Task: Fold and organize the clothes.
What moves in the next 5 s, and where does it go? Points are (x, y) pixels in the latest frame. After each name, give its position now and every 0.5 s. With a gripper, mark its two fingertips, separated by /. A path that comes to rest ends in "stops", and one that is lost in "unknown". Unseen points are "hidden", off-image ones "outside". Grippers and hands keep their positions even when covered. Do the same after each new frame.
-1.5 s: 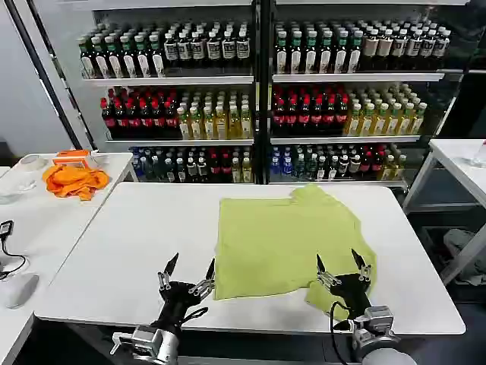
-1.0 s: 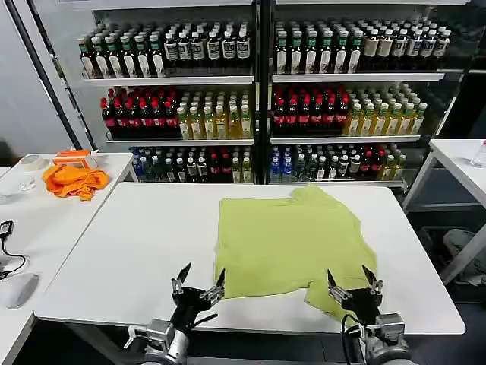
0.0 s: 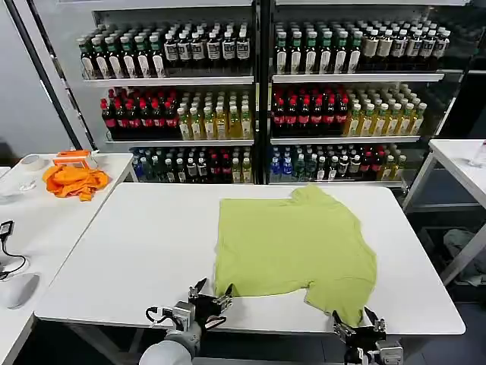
light green T-shirt: (294, 248) (292, 251) (291, 255) (288, 255) (284, 246) (283, 242) (283, 241) (283, 241) (283, 241) (283, 241) (286, 244)
robot's left gripper: (219, 285)/(220, 285) (221, 291)/(222, 291) (220, 296)/(221, 296) (205, 285)/(205, 285) (199, 271)/(199, 271) (205, 263)/(206, 263) (199, 262)/(223, 265) (198, 260)/(222, 262) (195, 259)/(219, 260) (212, 261)/(214, 262) (215, 267)/(216, 267)
robot's right gripper: (348, 313)/(348, 313) (347, 317)/(347, 317) (352, 312)/(352, 312) (353, 295)/(353, 295) (346, 269)/(346, 269) (340, 252)/(340, 252) (324, 256)/(350, 247) (330, 260)/(356, 253) (339, 274)/(365, 268) (350, 280)/(350, 280) (349, 285)/(349, 285)

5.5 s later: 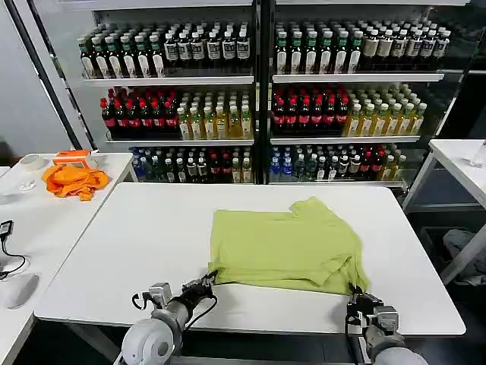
light green T-shirt: (288, 249) (285, 266) (283, 275) (283, 275) (283, 275) (283, 275) (283, 275) (282, 275) (280, 275) (279, 275) (277, 281)
robot's left gripper: (216, 270)/(217, 270) (206, 289)/(208, 289) (186, 298)/(211, 298) (176, 278)/(201, 278) (182, 247)/(206, 246) (197, 231)/(218, 231) (211, 235)/(213, 235) (215, 240)/(216, 240) (212, 237)/(213, 237) (207, 233)/(207, 233) (206, 235)/(207, 235)
robot's right gripper: (353, 292)/(353, 292) (345, 311)/(368, 306) (347, 306)/(376, 299) (345, 278)/(373, 272) (327, 239)/(352, 235) (305, 218)/(326, 215) (308, 216)/(308, 216) (307, 221)/(307, 221) (307, 214)/(307, 214) (311, 209)/(311, 209) (323, 213)/(323, 213)

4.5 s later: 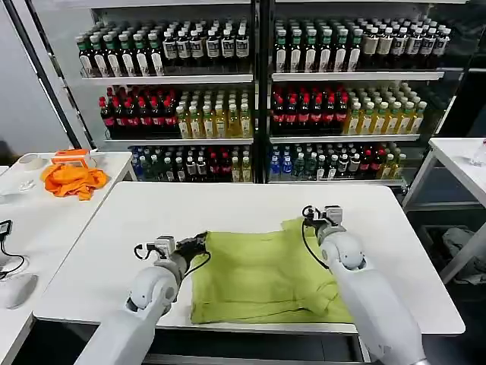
light green T-shirt: (279, 275) (277, 281) (276, 288) stops
robot's left gripper: (207, 233)/(207, 233) (206, 235)/(207, 235) (206, 252)/(207, 252) (207, 265)/(208, 265) (195, 267)/(219, 268) (188, 263)/(212, 262) (192, 275)/(218, 273) (209, 277)/(211, 277) (195, 278)/(215, 277) (183, 282)/(210, 280) (190, 285)/(216, 281)
robot's right gripper: (311, 209)/(311, 209) (323, 213)/(323, 213) (332, 233)/(332, 233) (332, 247)/(332, 247) (317, 251)/(342, 247) (325, 248)/(352, 245) (327, 255)/(354, 252) (328, 257)/(355, 254) stops

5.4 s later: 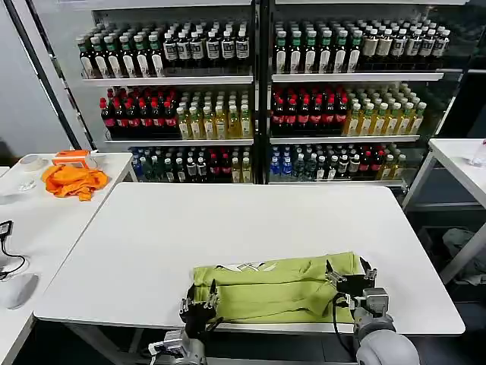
light green T-shirt: (276, 291) (276, 291) (268, 290) (228, 284) (210, 282) (209, 282) (209, 282) (208, 282) (205, 281) (200, 280) (196, 279)
robot's left gripper: (204, 282)/(204, 282) (203, 280)/(203, 280) (197, 277)/(197, 277) (159, 269)/(160, 269) (113, 270)/(141, 264) (112, 280)/(140, 273) (118, 281)/(145, 274) (135, 279)/(136, 279) (129, 276)/(130, 275) (104, 257)/(104, 257) (122, 240)/(123, 240)

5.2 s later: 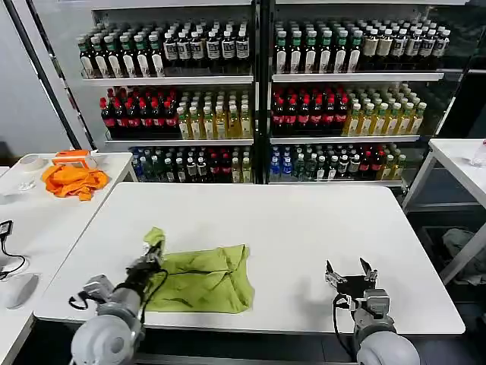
light green T-shirt: (194, 278) (199, 279) (205, 280) (207, 280) (207, 280) (207, 280) (207, 280) (211, 279) (181, 275) (123, 262) (120, 253)
robot's left gripper: (145, 241)/(145, 241) (195, 244)/(197, 243) (217, 253)/(239, 250) (208, 249)/(232, 247) (164, 262)/(188, 257) (161, 277)/(184, 272) (177, 272)/(179, 271) (183, 273)/(183, 273) (179, 270)/(180, 270) (101, 243)/(102, 242) (116, 237)/(116, 237)
robot's right gripper: (329, 260)/(357, 258) (329, 262)/(356, 260) (329, 262)/(356, 259) (327, 260)/(354, 258) (327, 260)/(354, 257) (327, 259)/(354, 256) (329, 258)/(356, 256) (329, 258)/(356, 256) (328, 258)/(356, 256) (321, 251)/(348, 248) (317, 248)/(344, 245)

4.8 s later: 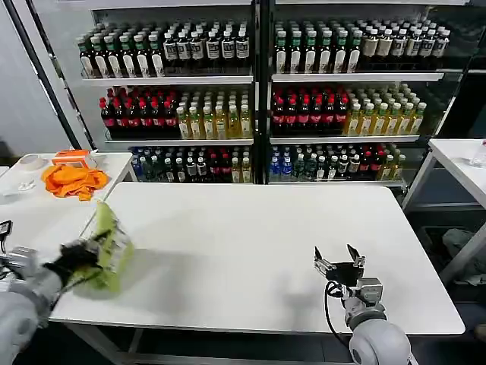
light green T-shirt: (104, 252) (143, 255) (182, 257) (194, 257) (204, 257) (204, 257) (204, 257) (204, 257) (212, 256) (239, 252) (254, 250)
robot's left gripper: (86, 220)/(87, 220) (160, 256)/(161, 256) (204, 251)/(207, 253) (227, 227)/(249, 235) (208, 216)/(232, 219) (167, 227)/(193, 225) (153, 237)/(179, 234) (153, 240)/(178, 236) (154, 242)/(180, 239) (159, 240)/(184, 236) (164, 237)/(189, 234)
robot's right gripper: (318, 247)/(345, 245) (318, 248)/(345, 246) (320, 249)/(347, 247) (315, 250)/(343, 247) (291, 251)/(317, 248) (250, 245)/(274, 245) (227, 245)/(250, 245) (234, 248)/(234, 248) (238, 249)/(238, 249) (259, 246)/(259, 246) (278, 243)/(300, 243)

